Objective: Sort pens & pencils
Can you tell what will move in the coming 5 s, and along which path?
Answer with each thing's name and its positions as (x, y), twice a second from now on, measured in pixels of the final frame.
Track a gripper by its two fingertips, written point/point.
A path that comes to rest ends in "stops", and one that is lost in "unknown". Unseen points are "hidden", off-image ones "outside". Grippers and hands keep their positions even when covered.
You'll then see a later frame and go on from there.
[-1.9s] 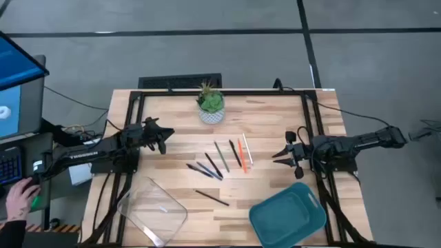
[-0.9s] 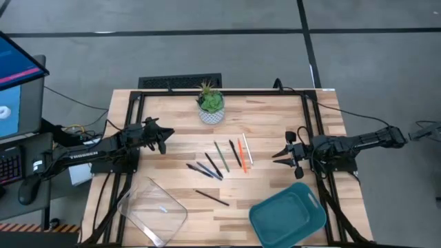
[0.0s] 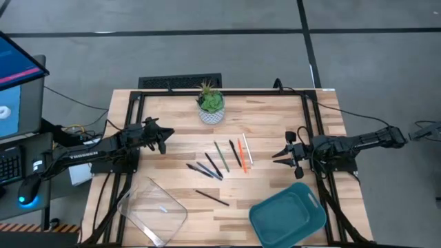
robot's left gripper: (174, 130)/(175, 132) (174, 130)/(175, 132) (174, 130)/(175, 132) (174, 130)/(175, 132) (174, 130)/(175, 132) (174, 130)/(175, 132) (174, 130)/(175, 131) (174, 130)/(175, 131) (174, 129)/(175, 130) (176, 127)/(177, 128) (173, 114)/(173, 115)
robot's right gripper: (273, 162)/(272, 157) (273, 162)/(272, 157) (273, 162)/(272, 157) (273, 162)/(272, 157) (273, 162)/(272, 157) (272, 157)/(271, 152) (273, 139)/(274, 134) (274, 135)/(275, 131) (274, 132)/(276, 128) (276, 126)/(278, 122) (281, 111)/(284, 107)

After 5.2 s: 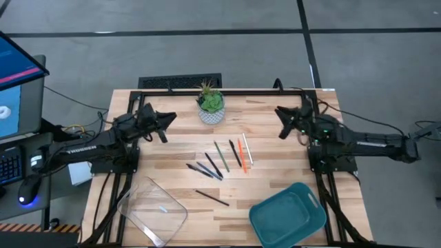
robot's left gripper: (177, 114)/(178, 115) (189, 131)/(190, 133) (194, 140)/(194, 142) (194, 138)/(195, 140) (195, 147)/(195, 149) (196, 149)/(196, 151) stops
robot's right gripper: (274, 110)/(277, 107) (257, 121)/(260, 118) (250, 133)/(253, 131) (242, 138)/(246, 135) (242, 135)/(246, 133) (245, 141)/(249, 139) (244, 146)/(248, 145) stops

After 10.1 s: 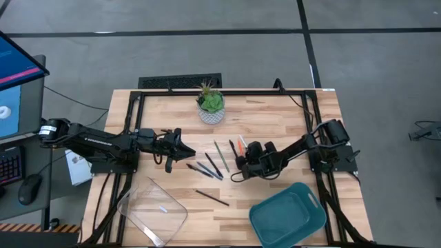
white pencil: (247, 149) (247, 142) (247, 135) (249, 130) (251, 142) (258, 168) (274, 196) (287, 210) (294, 214) (291, 211) (290, 210)
robot's right gripper: (246, 148)/(248, 147) (243, 144)/(245, 143) (243, 135)/(245, 134) (250, 127)/(252, 125) (247, 141)/(249, 140) (256, 169)/(257, 166) (273, 198)/(273, 195) (295, 222)/(294, 219) (293, 215)/(292, 212) (290, 211)/(289, 208) (289, 211)/(289, 209)

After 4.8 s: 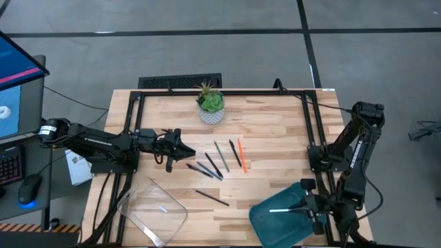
white pencil: (290, 210) (290, 210) (289, 210) (289, 212) (288, 214) (288, 215) (288, 216) (287, 216) (285, 221) (280, 220) (280, 220)
robot's right gripper: (289, 211)/(289, 209) (289, 211)/(288, 208) (289, 212)/(288, 208) (289, 214)/(288, 210) (290, 217)/(289, 213) (288, 217)/(287, 213) (288, 218)/(287, 214) (287, 218)/(286, 214) (289, 221)/(287, 216) (289, 221)/(287, 213) (270, 199)/(270, 193)

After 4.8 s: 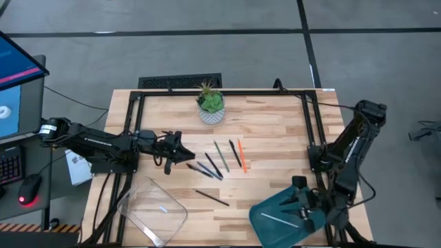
robot's right gripper: (280, 211)/(278, 204) (254, 174)/(256, 169) (237, 163)/(239, 159) (237, 152)/(241, 150) (242, 155)/(246, 153) (242, 155)/(246, 153) (241, 153)/(245, 151) (240, 153)/(243, 151) (238, 155)/(242, 152) (242, 154)/(246, 152) (243, 153)/(248, 151)

